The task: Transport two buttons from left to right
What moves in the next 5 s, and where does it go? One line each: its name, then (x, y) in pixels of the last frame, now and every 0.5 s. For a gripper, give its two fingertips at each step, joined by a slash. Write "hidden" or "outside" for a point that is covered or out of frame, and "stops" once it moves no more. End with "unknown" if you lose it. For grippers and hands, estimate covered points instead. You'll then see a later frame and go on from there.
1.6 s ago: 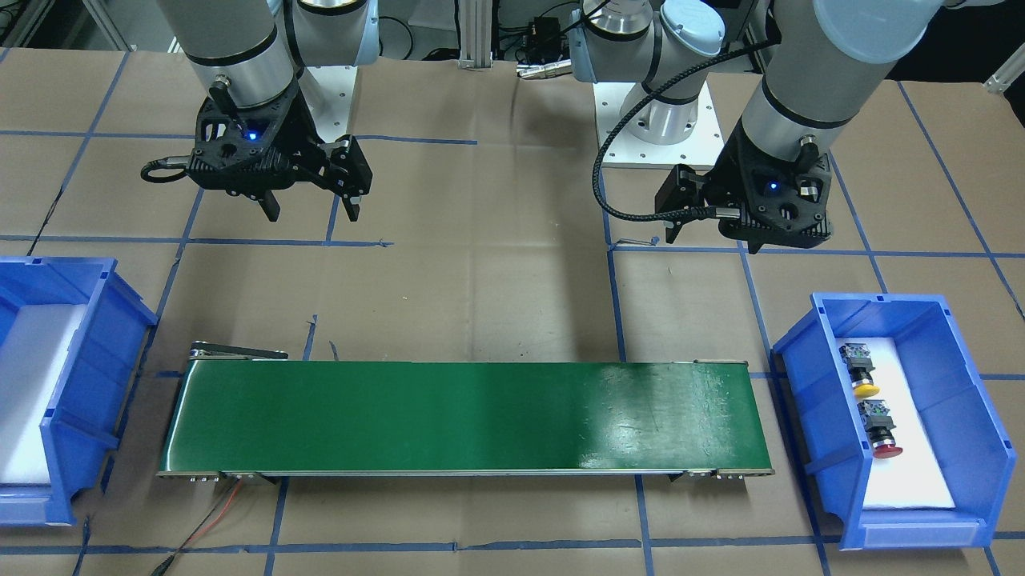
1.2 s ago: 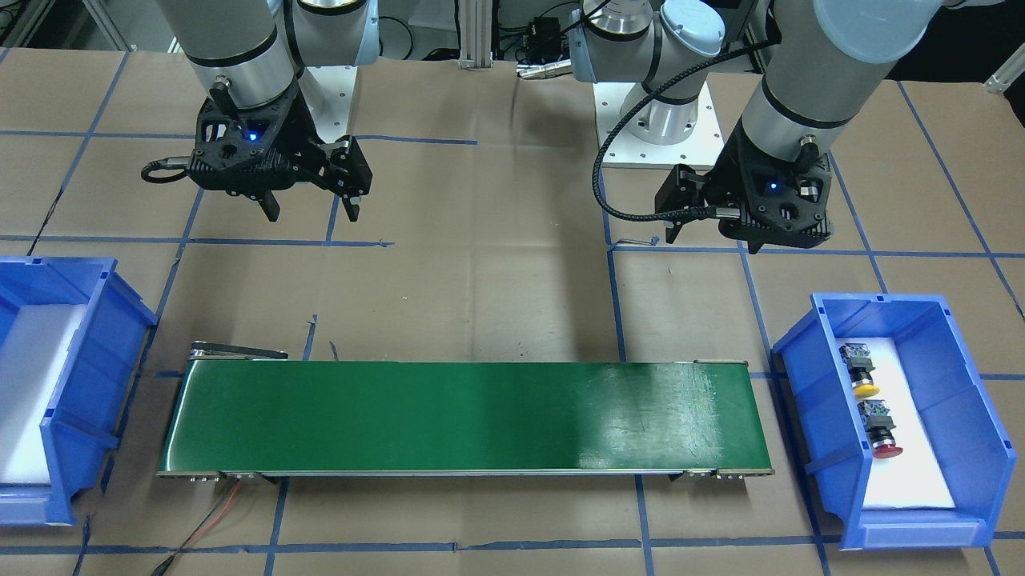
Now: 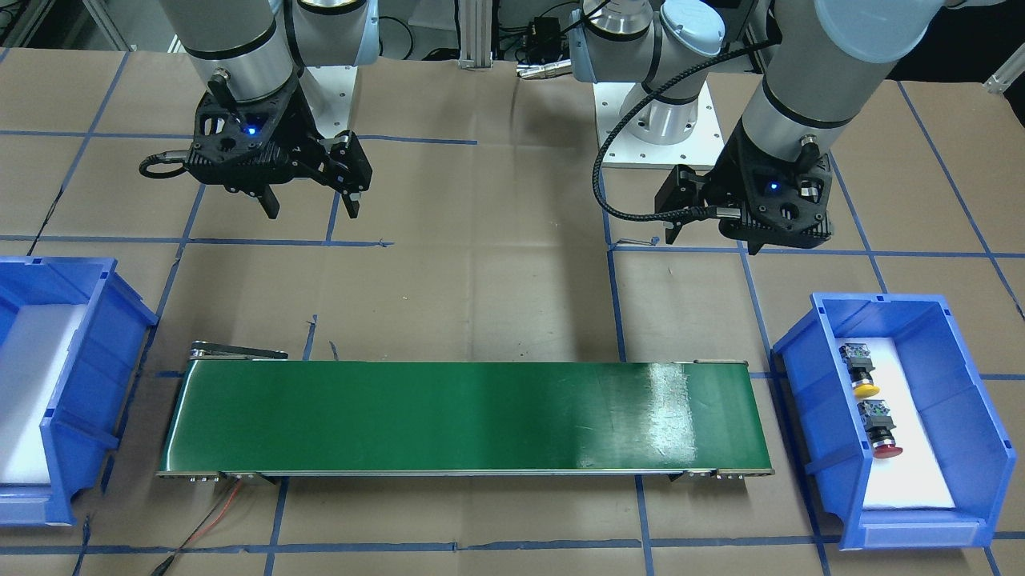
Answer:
yellow push button: (858, 368) (858, 368) (858, 368) (858, 368) (858, 368) (858, 368) (858, 368) (859, 368) (871, 362) (913, 336) (955, 309)
robot's left gripper: (756, 250)/(680, 241) (845, 257)/(771, 257) (934, 264)/(864, 262) (975, 302)/(908, 298) (955, 346)/(891, 343) (903, 363)/(845, 360) (883, 369)/(828, 366) (874, 373)/(832, 371) (878, 373)/(852, 372) (909, 358)/(881, 358) (959, 314)/(929, 314)

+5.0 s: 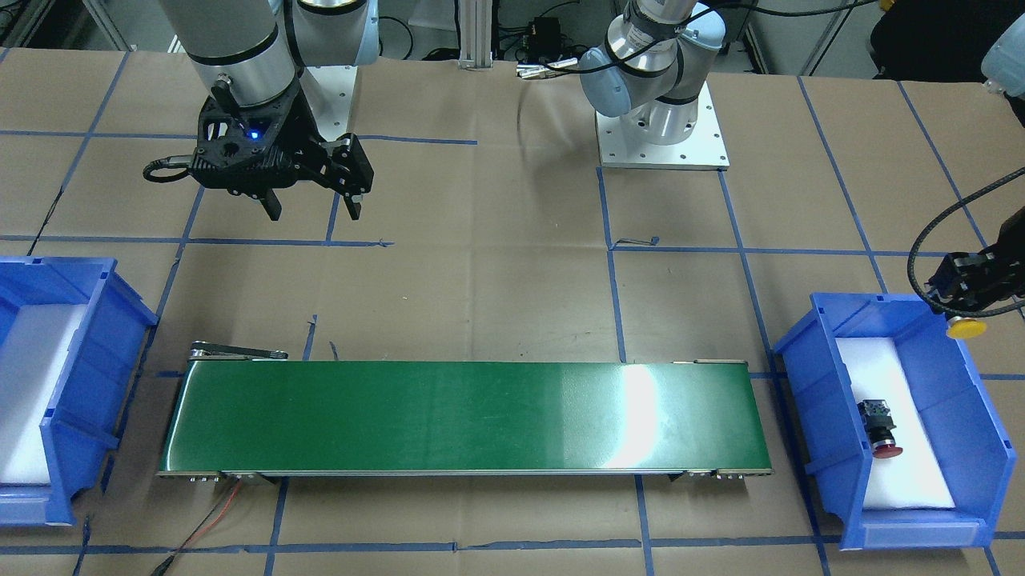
yellow push button: (958, 307) (928, 317) (884, 332) (804, 359) (723, 387) (667, 403) (649, 403) (632, 403) (617, 403) (602, 403) (582, 403)
robot's left gripper: (962, 312)/(932, 312) (949, 312)/(920, 315) (838, 338)/(808, 342) (729, 370)/(700, 373) (690, 397)/(662, 400) (692, 399)/(654, 403) (725, 392)/(661, 400) (768, 363)/(697, 370) (853, 369)/(780, 374) (952, 363)/(883, 361) (977, 378)/(913, 377)

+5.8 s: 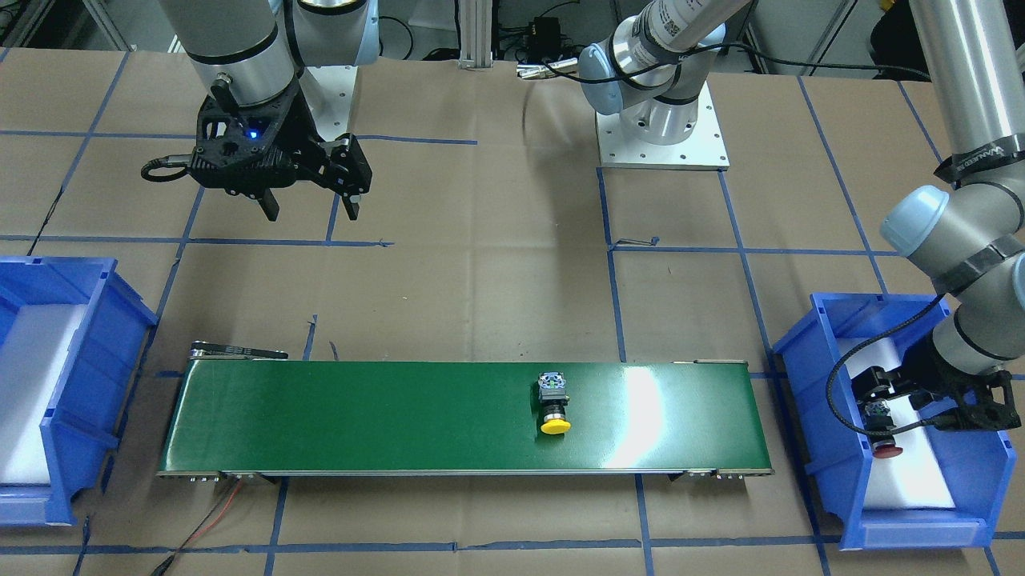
yellow push button: (553, 403) (535, 403) (517, 403) (500, 403) (483, 403) (466, 403) (449, 403) (431, 403) (413, 403) (395, 403) (377, 403)
red push button: (879, 429) (879, 429) (896, 420) (925, 404) (955, 388) (910, 391) (844, 399) (789, 404) (734, 409) (709, 411) (694, 412)
robot's left gripper: (912, 404)/(854, 406) (906, 413)/(851, 415) (892, 418)/(861, 419) (920, 417)/(893, 418) (966, 375)/(937, 374) (925, 373)/(895, 373) (830, 382)/(799, 383) (758, 380)/(728, 381) (729, 394)/(701, 395) (716, 397)/(690, 398) (745, 392)/(685, 395)
robot's right gripper: (353, 216)/(280, 217) (353, 217)/(281, 218) (353, 217)/(281, 218) (353, 217)/(281, 218) (353, 217)/(281, 218) (352, 217)/(280, 218) (352, 217)/(280, 218) (352, 217)/(280, 218) (351, 220)/(279, 221) (350, 254)/(279, 254) (343, 299)/(271, 299)

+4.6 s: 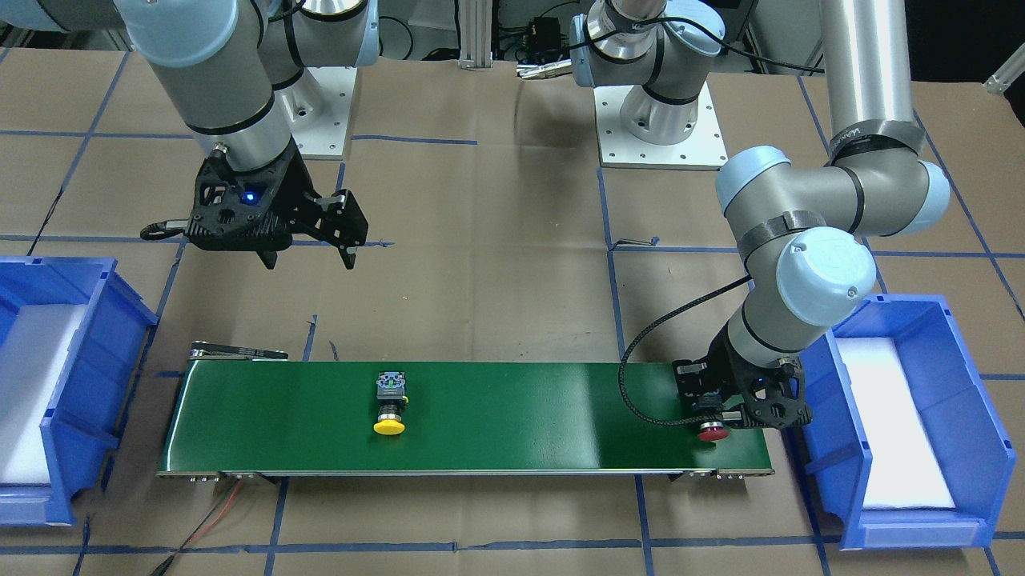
yellow push button: (391, 403) (373, 403) (356, 403) (340, 403) (323, 404) (303, 407) (213, 395) hidden hidden hidden (16, 352)
red push button: (708, 411) (690, 412) (673, 413) (658, 413) (643, 413) (627, 413) (611, 413) (595, 413) (580, 413) (565, 413) (551, 413)
robot's left gripper: (717, 396)/(690, 397) (752, 389)/(688, 392) (769, 334)/(701, 337) (765, 259)/(694, 261) (757, 238)/(684, 240) stops
robot's right gripper: (349, 263)/(278, 264) (342, 308)/(270, 308) (345, 370)/(274, 370) (352, 388)/(286, 386) (352, 395)/(289, 392) (341, 401)/(295, 400) (257, 402)/(223, 400) (70, 360)/(31, 357) outside (18, 342)/outside (48, 358)/(16, 362)

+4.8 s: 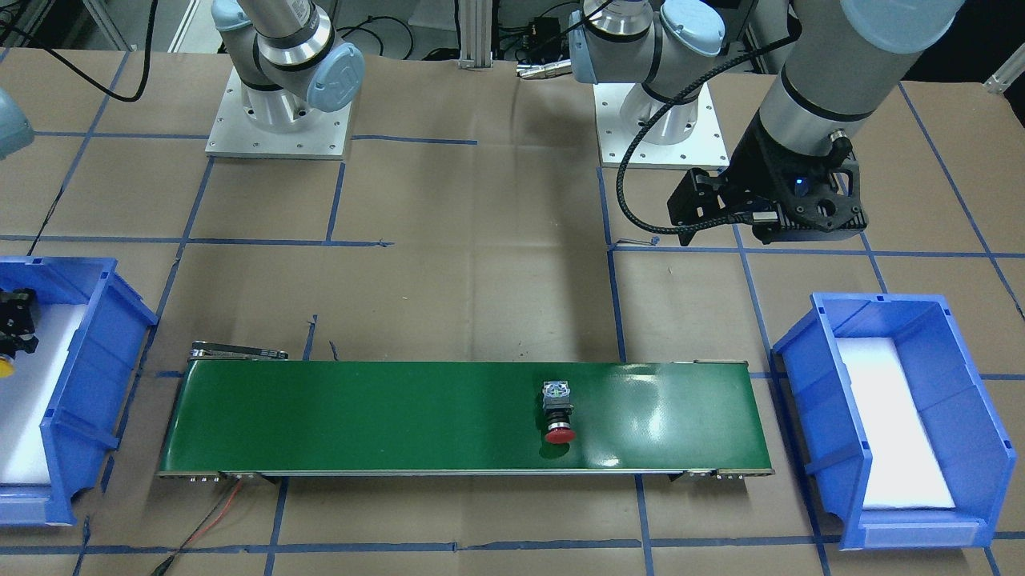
yellow push button: (5, 349) (28, 354) (41, 357) stops
red push button: (557, 413) (545, 413) (530, 413) (512, 413) (496, 413) (481, 413) (465, 413) (450, 413) (433, 413) (416, 413) (399, 413)
robot's right gripper: (32, 350)/outside (60, 361)/(29, 365) (71, 356)/(40, 361) (61, 350)/outside (11, 335)/outside (18, 319)/outside (189, 313)/(98, 315) (296, 306)/(213, 305) (310, 324)/(229, 323) (326, 338)/(249, 337) (351, 357)/(276, 354)

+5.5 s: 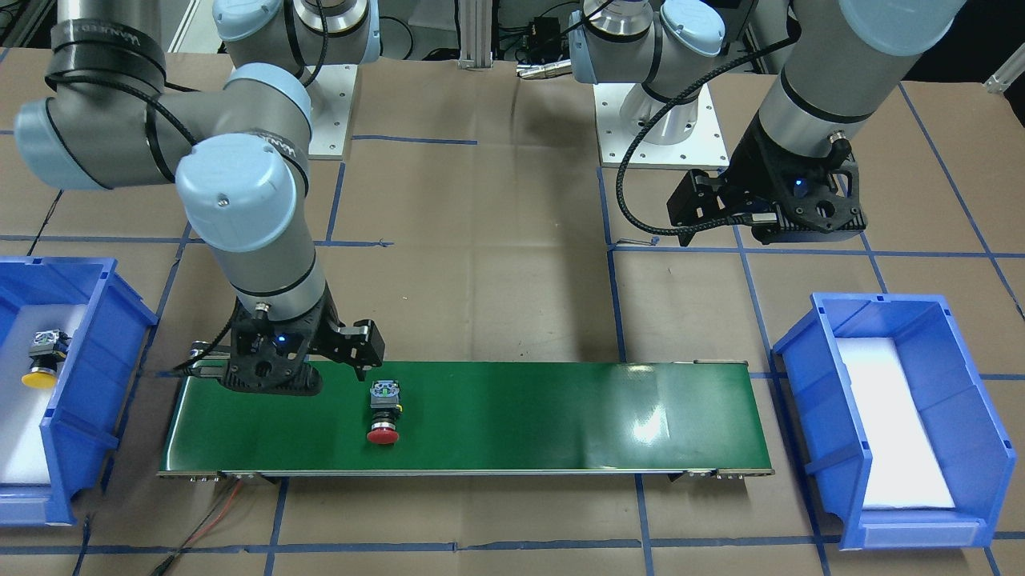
red push button: (384, 413) (369, 413) (349, 413) (337, 416) (310, 417) (266, 411) hidden hidden hidden (4, 424) (11, 429)
robot's right gripper: (365, 376)/(293, 372) (386, 397)/(319, 396) (385, 393)/(322, 392) (379, 396)/(325, 395) (344, 402)/(315, 402) (234, 377)/(201, 375) (62, 332)/(27, 330) outside (5, 379)/outside (33, 408)/(2, 413) (45, 414)/(14, 420)

